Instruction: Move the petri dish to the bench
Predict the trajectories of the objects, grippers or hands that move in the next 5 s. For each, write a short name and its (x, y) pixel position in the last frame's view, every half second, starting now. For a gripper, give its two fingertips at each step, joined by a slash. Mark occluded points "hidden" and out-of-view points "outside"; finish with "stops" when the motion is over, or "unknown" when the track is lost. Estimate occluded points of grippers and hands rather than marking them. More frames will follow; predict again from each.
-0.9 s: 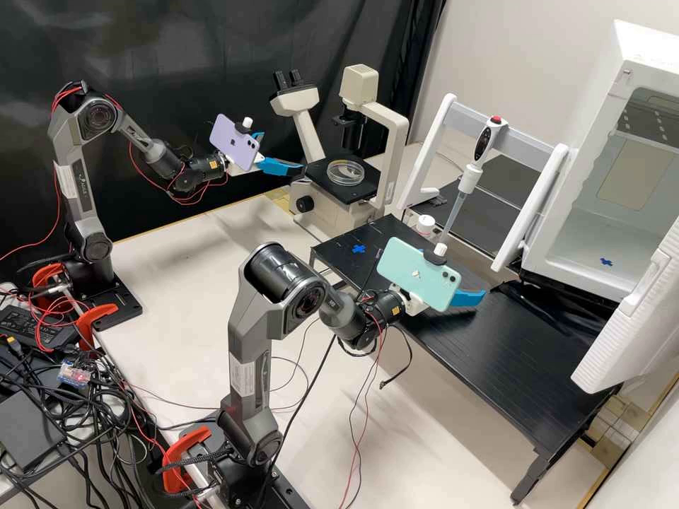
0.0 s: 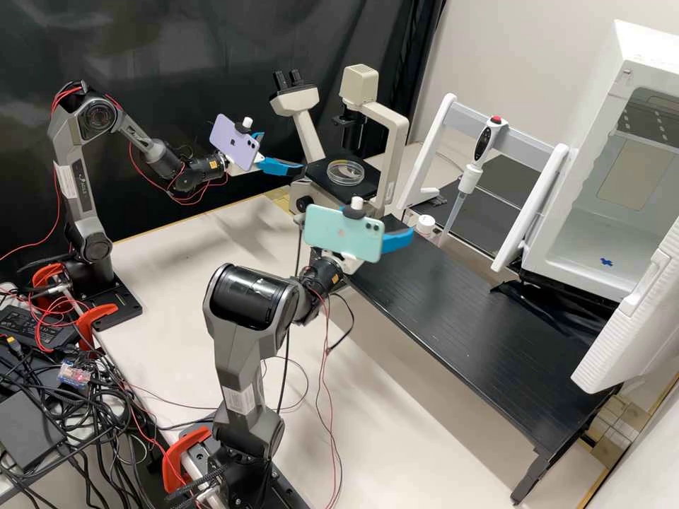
robot's right gripper: (418, 238)/(352, 213) (367, 178)/(300, 172) (373, 165)/(308, 157) (372, 159)/(311, 152) (381, 182)/(323, 168) (361, 186)/(334, 180) (361, 190)/(334, 183) (360, 191)/(333, 184) (358, 192)/(331, 184) (337, 189)/(308, 184) (333, 195)/(302, 190)

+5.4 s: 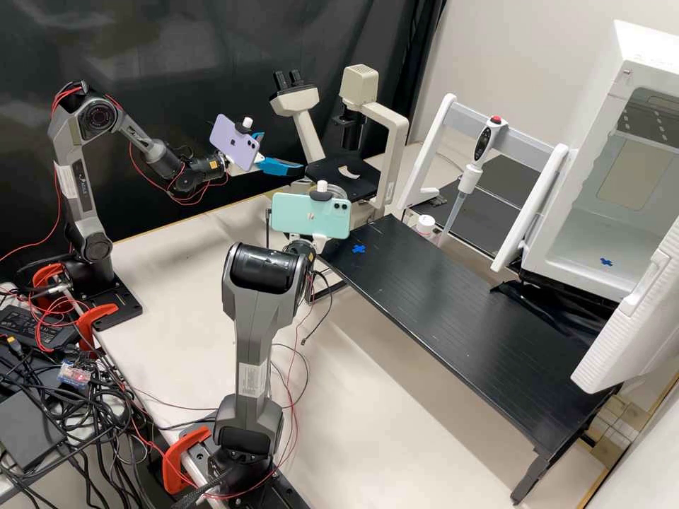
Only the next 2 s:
clear petri dish: (328, 199) (340, 225) (350, 245) stops
robot's right gripper: (343, 202)/(311, 197) (363, 242)/(331, 233) (383, 261)/(315, 239) (376, 246)/(305, 230) (353, 203)/(271, 192)

